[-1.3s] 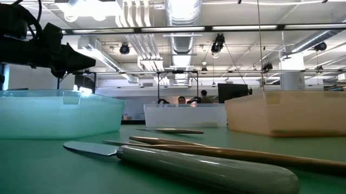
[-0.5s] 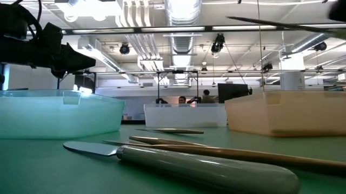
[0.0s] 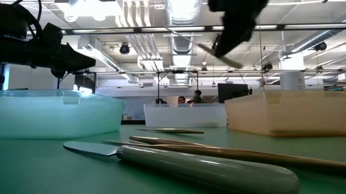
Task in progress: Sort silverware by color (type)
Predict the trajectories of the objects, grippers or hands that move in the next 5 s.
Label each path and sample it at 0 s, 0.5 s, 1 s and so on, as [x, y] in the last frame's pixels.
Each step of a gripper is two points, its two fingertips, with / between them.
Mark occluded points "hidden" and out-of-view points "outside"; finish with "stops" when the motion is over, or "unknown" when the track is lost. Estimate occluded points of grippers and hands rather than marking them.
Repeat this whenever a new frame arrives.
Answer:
green-handled knife: [205, 48] [204, 67] [203, 86] [202, 105] [204, 116] [205, 124] stops
gold knife: [170, 131] [170, 131] [170, 131] [170, 131] [170, 131] [170, 131] [170, 131] [170, 131] [168, 131] [173, 103] [194, 76]
robot's right gripper: [218, 56]/[218, 57] [189, 72]/[190, 73] [186, 99]/[187, 99] [198, 98]/[204, 97] [181, 82]/[188, 88] [180, 80]/[189, 86] [188, 110]/[199, 113] [191, 142]/[200, 140] [194, 142]/[194, 142] [193, 104]/[193, 104] [213, 76]/[213, 76]

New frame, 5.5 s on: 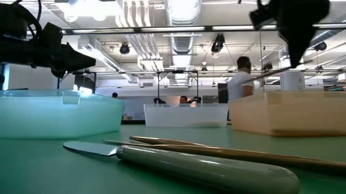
gold knife: [273, 73] [282, 70] [272, 67] [264, 65] [239, 57] [213, 50] [207, 43] [190, 20] [174, 17] [180, 24] [178, 26]
robot's left gripper: [95, 64]/[95, 62] [95, 64]/[95, 62] [95, 64]/[95, 62] [95, 64]/[95, 62] [95, 64]/[95, 62] [95, 62]/[95, 60] [92, 66]/[93, 61] [102, 40]/[101, 33] [134, 23]/[133, 17] [157, 29]/[158, 23] [170, 25]/[172, 20]
robot's right gripper: [294, 68]/[294, 68] [316, 63]/[316, 63] [302, 60]/[302, 60] [278, 61]/[278, 61] [238, 54]/[238, 54] [238, 54]/[238, 54] [230, 48]/[230, 48] [206, 27]/[206, 28] [182, 22]/[182, 22] [186, 30]/[186, 30] [181, 35]/[181, 35]

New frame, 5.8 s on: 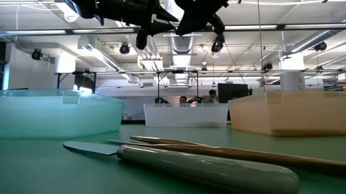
gold knife: [175, 28] [143, 36] [111, 44] [79, 52] hidden hidden hidden hidden hidden hidden hidden
robot's left gripper: [176, 26]/[178, 21] [175, 19]/[175, 19] [170, 28]/[170, 28] [83, 62]/[83, 61] [54, 88]/[53, 87] [69, 46]/[67, 38] outside outside outside outside outside
robot's right gripper: [178, 33]/[178, 34] [178, 32]/[178, 32] [173, 28]/[179, 33] [210, 28]/[216, 35] [210, 45]/[215, 50] [217, 52]/[221, 57] [226, 58]/[229, 61] [238, 62]/[239, 65] stops

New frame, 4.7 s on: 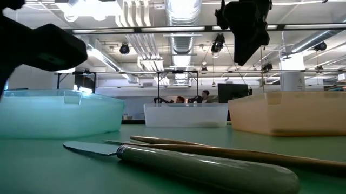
green-handled knife: hidden hidden hidden hidden hidden [92, 26] [147, 31] [239, 41] hidden hidden hidden
orange plastic bin: [292, 114] [292, 114] [292, 114] [292, 114] [292, 114] [292, 114] [292, 114] [292, 114] [290, 114] [286, 114] [283, 114]
green-handled knife: [183, 165] [185, 166] [188, 166] stops
robot's left gripper: outside outside outside outside outside [104, 44]/[103, 43] outside outside [300, 27]/[301, 26] [298, 58]/[300, 57] [302, 53]/[305, 51]
robot's right gripper: [237, 62]/[241, 65] [238, 62]/[241, 65] [238, 62]/[241, 65] [240, 63]/[243, 66] [247, 59]/[250, 62] [254, 35]/[256, 39] [261, 27]/[260, 35] outside outside outside outside

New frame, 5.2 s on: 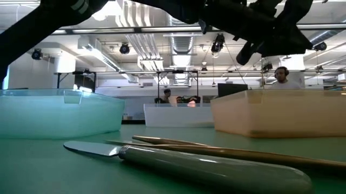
robot's left gripper: [305, 46]/[311, 43] [293, 9]/outside [142, 10]/outside outside outside outside outside outside outside outside [67, 39]/[67, 39]
robot's right gripper: outside/[260, 2] [265, 3]/[265, 11] [270, 14]/[270, 21] [272, 17]/[272, 25] [269, 21]/[271, 29] [272, 38]/[276, 45] [270, 47]/[274, 52] [269, 51]/[273, 56] stops

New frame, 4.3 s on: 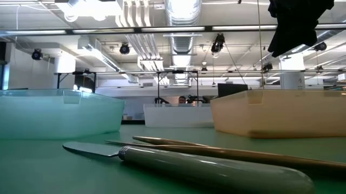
robot's left gripper: outside outside [68, 56]/[68, 56] [12, 92]/[12, 92] [19, 93]/[19, 94] [76, 76]/[76, 77] [101, 91]/[104, 91] [111, 100]/[114, 99] [113, 107]/[112, 106] [112, 119]/[109, 119] [118, 119]/[115, 120]
robot's right gripper: [270, 51]/[273, 56] [270, 52]/[273, 56] [270, 52]/[272, 55] [270, 52]/[272, 55] [270, 52]/[272, 55] [265, 53]/[270, 57] [261, 52]/[266, 56] stops

